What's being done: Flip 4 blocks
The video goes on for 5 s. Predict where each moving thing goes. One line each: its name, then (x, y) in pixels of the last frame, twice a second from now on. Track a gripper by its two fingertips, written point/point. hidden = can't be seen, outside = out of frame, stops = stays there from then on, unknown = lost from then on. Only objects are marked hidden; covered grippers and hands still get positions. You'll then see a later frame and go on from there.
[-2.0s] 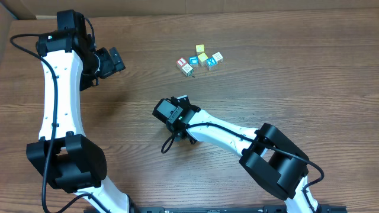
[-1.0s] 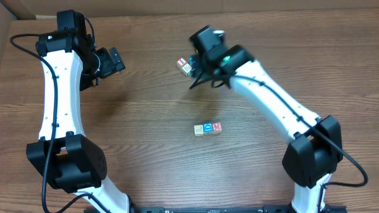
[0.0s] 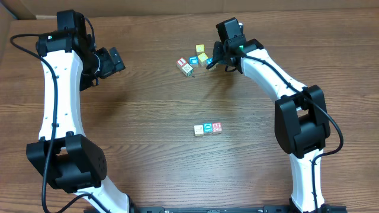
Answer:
blue X block: (211, 63) (209, 64) (201, 66) stops
robot's right gripper: (223, 53)/(223, 53) (214, 63)/(218, 63) (207, 63)/(217, 63) (207, 53)/(224, 52) (211, 56)/(224, 55) (217, 56)/(223, 55) (219, 46)/(226, 45) (206, 82)/(213, 82) (176, 118)/(185, 116) (173, 135)/(180, 132) (168, 133)/(185, 127)

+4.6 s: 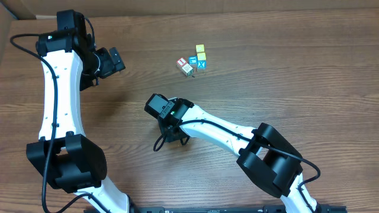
white picture block: hidden hidden (178, 135) hidden hidden hidden hidden hidden (189, 130) stops
robot's left gripper: (95, 83)/(122, 68) (96, 83)/(122, 68) (95, 83)/(122, 68) (95, 83)/(122, 68) (95, 83)/(122, 68) (96, 83)/(122, 68) (96, 83)/(122, 68) (95, 83)/(122, 68) (98, 77)/(123, 61) (165, 92)/(165, 92) (187, 108)/(187, 108)
robot's right gripper: (172, 134)/(181, 131) (163, 129)/(181, 123) (160, 129)/(160, 129) (167, 138)/(167, 138) (171, 137)/(171, 137) (179, 133)/(180, 132) (184, 132)/(184, 132) (195, 104)/(197, 104) (259, 98)/(259, 98) (262, 110)/(263, 110) (249, 106)/(273, 113)

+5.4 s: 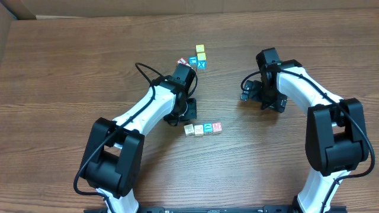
robot's left gripper: (187, 119)/(187, 118) (188, 123)/(188, 123) (189, 123)/(189, 123) (188, 125)/(188, 125) (180, 108)/(180, 108) (170, 124)/(171, 124) (175, 139)/(175, 139) (179, 136)/(180, 136) (182, 138)/(182, 137) (182, 137)/(182, 137) (180, 133)/(180, 133)
robot's right gripper: (246, 99)/(272, 107) (245, 93)/(270, 102) (245, 93)/(270, 102) (245, 93)/(270, 102) (245, 93)/(270, 102) (258, 107)/(258, 107) (240, 117)/(240, 117) (234, 127)/(234, 127) (229, 125)/(229, 125) (220, 127)/(221, 127) (218, 128)/(220, 129)

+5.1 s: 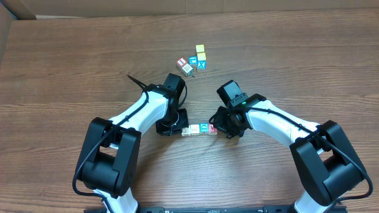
robot's left gripper: (180, 132)/(180, 132) (180, 126)/(180, 126) (178, 128)/(178, 128) (176, 122)/(177, 122) (179, 126)/(179, 126) (178, 130)/(178, 130) (180, 106)/(180, 106) (180, 105)/(180, 105) (168, 104)/(169, 104) stops
robot's right gripper: (218, 128)/(220, 129) (219, 128)/(221, 130) (217, 127)/(222, 130) (221, 127)/(225, 129) (223, 131)/(224, 132) (222, 130)/(224, 131) (224, 111)/(225, 112) (208, 102)/(208, 102) (203, 114)/(203, 114) (203, 118)/(203, 118) (203, 119)/(203, 119)

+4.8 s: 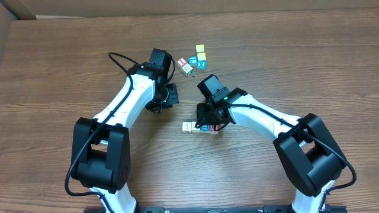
robot's left gripper: (168, 105)/(169, 105) (168, 105)/(169, 105) (168, 105)/(169, 105) (168, 105)/(169, 105) (167, 106)/(169, 105) (167, 106)/(169, 105) (168, 106)/(169, 106) (169, 113)/(169, 113) (177, 123)/(177, 123) (179, 126)/(180, 126) (180, 127)/(180, 127)
robot's right gripper: (203, 119)/(203, 119) (200, 112)/(201, 112) (200, 116)/(200, 116) (199, 117)/(199, 117) (198, 119)/(198, 119) (198, 120)/(199, 120) (195, 117)/(197, 117) (219, 107)/(219, 107) (228, 125)/(228, 125) (219, 128)/(219, 128) (221, 129)/(221, 129)

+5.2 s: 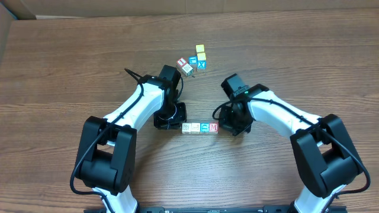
robot's left gripper: (179, 127)/(179, 127) (164, 120)/(164, 120) (174, 132)/(174, 132) (175, 129)/(175, 129) (175, 128)/(175, 128) (177, 130)/(177, 130) (177, 129)/(177, 129) (179, 127)/(179, 127) (180, 128)/(180, 128) (181, 127)/(181, 127) (182, 120)/(182, 120)
robot's right gripper: (226, 128)/(227, 128) (231, 118)/(232, 118) (228, 123)/(228, 123) (228, 124)/(228, 124) (222, 124)/(222, 124) (223, 126)/(223, 126) (221, 128)/(221, 128) (221, 128)/(221, 128) (220, 129)/(220, 129) (219, 130)/(219, 130) (218, 133)/(218, 133)

